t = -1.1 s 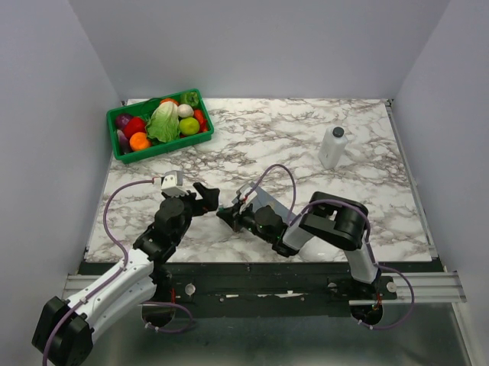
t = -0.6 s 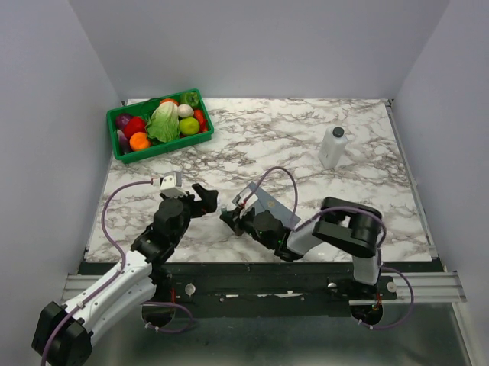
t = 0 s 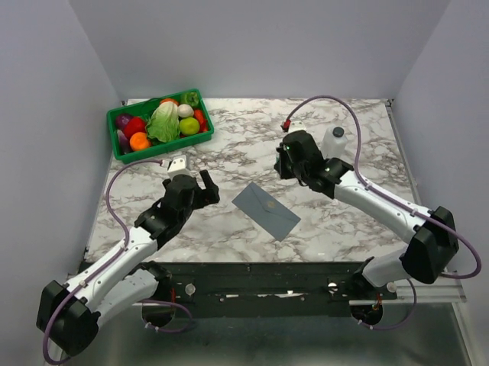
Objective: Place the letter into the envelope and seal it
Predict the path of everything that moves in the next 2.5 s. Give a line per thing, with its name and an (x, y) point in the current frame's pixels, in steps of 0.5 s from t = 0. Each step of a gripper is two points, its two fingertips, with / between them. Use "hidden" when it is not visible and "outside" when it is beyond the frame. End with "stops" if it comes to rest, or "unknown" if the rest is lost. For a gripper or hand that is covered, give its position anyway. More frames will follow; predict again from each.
green and white glue stick: (279, 161) hidden hidden (293, 191) stops
robot's left gripper: (193, 192)/(216, 187) (189, 196)/(212, 191) (187, 201)/(209, 196) (183, 198)/(206, 192) (169, 200)/(191, 193) (166, 207)/(187, 198)
robot's right gripper: (280, 165)/(280, 165) (293, 192)/(293, 192) (281, 193)/(294, 190) (282, 170)/(306, 167) (310, 203)/(330, 198) (316, 214)/(332, 211)

